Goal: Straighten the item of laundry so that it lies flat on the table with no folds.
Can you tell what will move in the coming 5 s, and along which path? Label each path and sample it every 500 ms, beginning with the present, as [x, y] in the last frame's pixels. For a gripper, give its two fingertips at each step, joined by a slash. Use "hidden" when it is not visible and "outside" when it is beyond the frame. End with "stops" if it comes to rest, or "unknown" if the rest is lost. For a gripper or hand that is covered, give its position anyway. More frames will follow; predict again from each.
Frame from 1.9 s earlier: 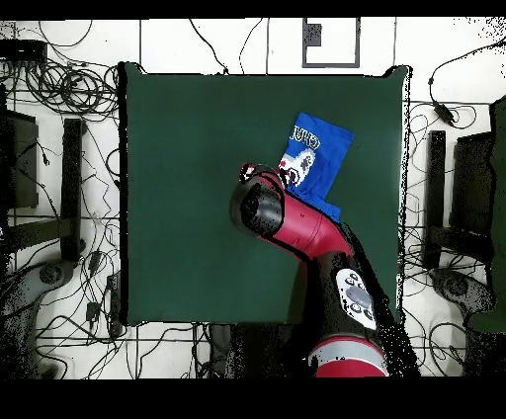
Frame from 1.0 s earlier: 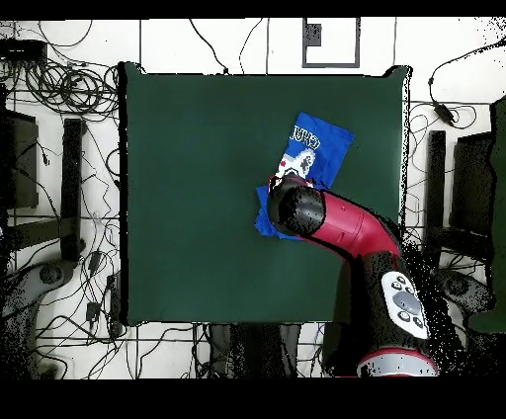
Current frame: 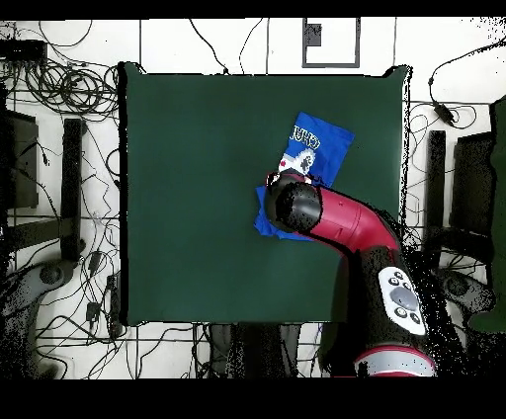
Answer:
gripper: [287, 176]/[303, 178] [283, 176]/[300, 177] [273, 173]/[290, 174] [264, 174]/[280, 175] [258, 181]/[273, 181] [256, 189]/[271, 189] [253, 195]/[268, 195] stops

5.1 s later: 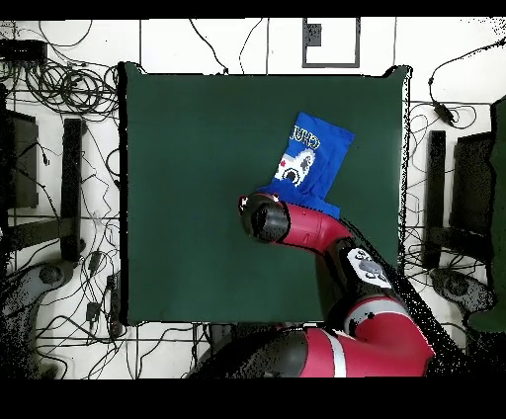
gripper: [252, 198]/[266, 197] [252, 198]/[266, 197] [252, 198]/[266, 197] [260, 195]/[260, 195] [257, 194]/[257, 194] [254, 194]/[254, 194] [254, 194]/[254, 194] [254, 193]/[254, 193] [256, 188]/[256, 188] stops

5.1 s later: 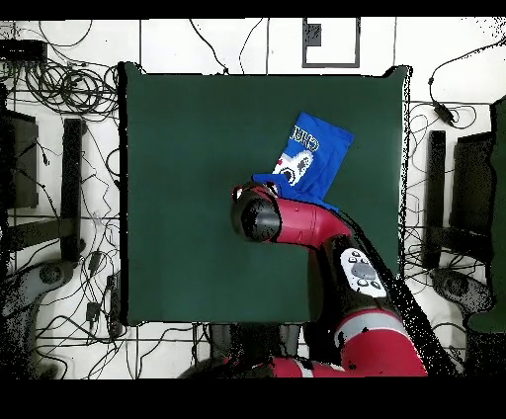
blue T-shirt: [302, 180] [302, 179] [302, 179] [300, 180] [296, 181] [294, 182] [291, 181] [286, 176] [283, 173] stops
gripper: [257, 186]/[257, 186] [259, 179]/[259, 179] [258, 177]/[258, 177] [255, 178]/[255, 178] [241, 186]/[241, 186] [233, 194]/[233, 194] [229, 198]/[229, 198] [221, 199]/[221, 199] [217, 199]/[217, 199] [212, 202]/[212, 202] [211, 204]/[211, 204]

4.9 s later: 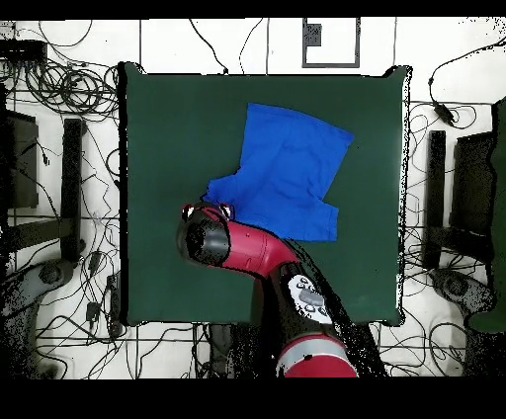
gripper: [211, 204]/[211, 204] [209, 204]/[209, 204] [209, 203]/[209, 203] [208, 202]/[208, 202] [209, 197]/[209, 197] [200, 192]/[216, 192] [197, 191]/[213, 191] [185, 193]/[201, 193] [187, 196]/[204, 196] [212, 174]/[228, 175] [226, 167]/[242, 169]

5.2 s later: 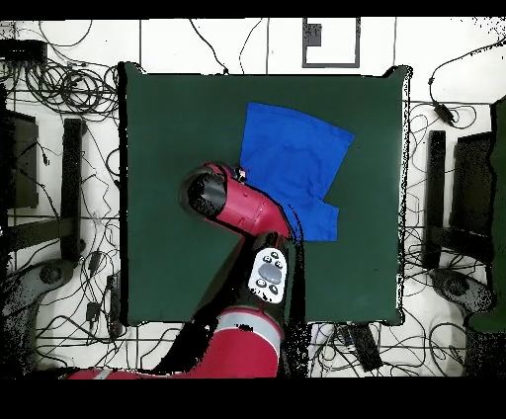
gripper: [227, 167]/[243, 169] [228, 170]/[243, 174] [230, 168]/[244, 174] [236, 163]/[250, 171] [235, 158]/[247, 168] [234, 155]/[245, 167] [234, 152]/[244, 164] [233, 154]/[244, 166] [228, 156]/[239, 168] stops

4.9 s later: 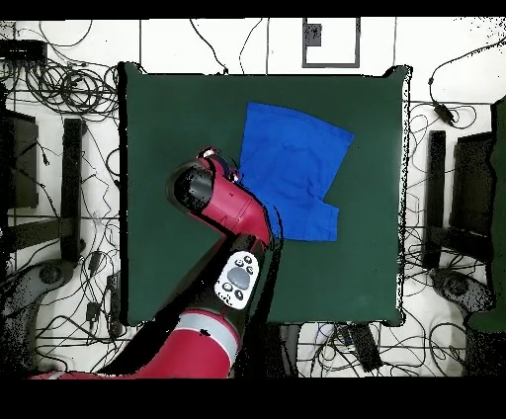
gripper: [227, 153]/[238, 165] [226, 155]/[237, 167] [227, 161]/[237, 173] [222, 169]/[232, 181] [214, 171]/[224, 183] [215, 171]/[225, 183] [226, 174]/[235, 186] [226, 173]/[235, 184] [226, 173]/[235, 185] [233, 180]/[233, 180] [233, 180]/[233, 180]

